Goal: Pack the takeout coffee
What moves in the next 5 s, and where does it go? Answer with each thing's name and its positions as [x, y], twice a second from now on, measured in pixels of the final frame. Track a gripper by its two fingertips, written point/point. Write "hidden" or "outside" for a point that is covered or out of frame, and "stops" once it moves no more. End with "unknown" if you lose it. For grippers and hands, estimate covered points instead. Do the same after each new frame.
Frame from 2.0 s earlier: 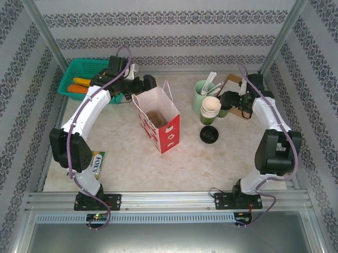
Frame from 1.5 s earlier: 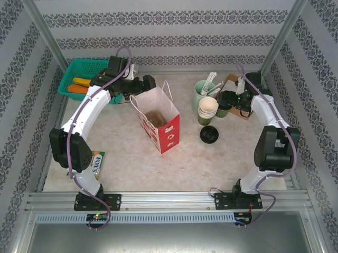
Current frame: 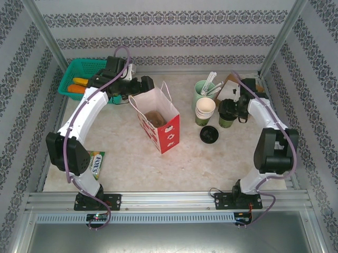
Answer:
green coffee cup with black lid: [227, 116] [217, 128] [206, 139] [195, 150] [195, 150] [195, 150] [196, 150] [197, 150] [197, 150] [197, 150] [201, 149]
robot's left gripper: [136, 93]/[152, 87] [129, 94]/[146, 88] [127, 93]/[144, 88] [127, 93]/[144, 87] [127, 93]/[144, 87] [127, 94]/[144, 89] [127, 94]/[144, 89] [127, 95]/[145, 90] [127, 95]/[145, 90] [128, 95]/[145, 90] [122, 90]/[140, 86]
robot's right gripper: [222, 110]/[236, 114] [225, 130]/[238, 137] [198, 144]/[213, 146] [188, 146]/[205, 146] [187, 144]/[206, 144] [187, 147]/[206, 147] [186, 150]/[205, 148] [187, 150]/[207, 148] [188, 151]/[208, 149] [189, 152]/[208, 149] [194, 150]/[211, 147]

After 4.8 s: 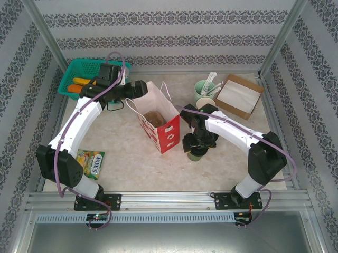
green coffee cup with black lid: [198, 150] [194, 141] [181, 125] [168, 112] [164, 113] [166, 117] [167, 120] [168, 124] [169, 126] [169, 126] hidden
red and white paper bag: [158, 118] [158, 118] [158, 119] [158, 119] [162, 121] [164, 122] stops
robot's left gripper: [128, 95]/[145, 90] [126, 80]/[143, 80] [131, 82]/[147, 83] [137, 87]/[154, 87] [147, 90]/[164, 88] [147, 91]/[164, 89] [144, 92]/[159, 93] [147, 92]/[154, 93] [149, 93]/[150, 93] stops
robot's right gripper: [190, 151]/[207, 149] [201, 148]/[218, 144] [194, 122]/[212, 116] [168, 118]/[184, 109] [155, 114]/[172, 105] [156, 119]/[172, 110] [160, 120]/[176, 112] [161, 124]/[176, 115] [162, 128]/[177, 118] [164, 132]/[178, 123] [164, 134]/[178, 125]

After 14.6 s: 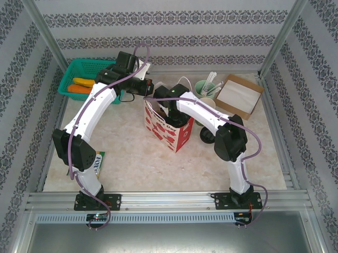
robot's right gripper: [171, 132]/[184, 124] [172, 134]/[186, 126] [172, 135]/[185, 127] [172, 135]/[185, 128] [172, 136]/[185, 128] [172, 136]/[185, 129] [171, 136]/[185, 129] stops

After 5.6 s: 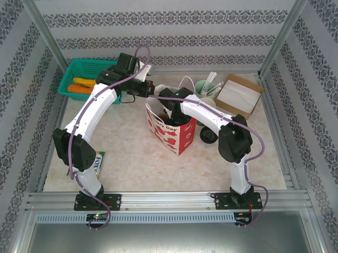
robot's right gripper: [168, 136]/[186, 129] [168, 133]/[186, 126] [166, 128]/[184, 120] [166, 122]/[184, 113] [166, 115]/[184, 106] [172, 118]/[192, 108] [174, 124]/[193, 117] [183, 124]/[202, 122] [185, 119]/[199, 122] [185, 119]/[190, 119] [183, 114]/[184, 114]

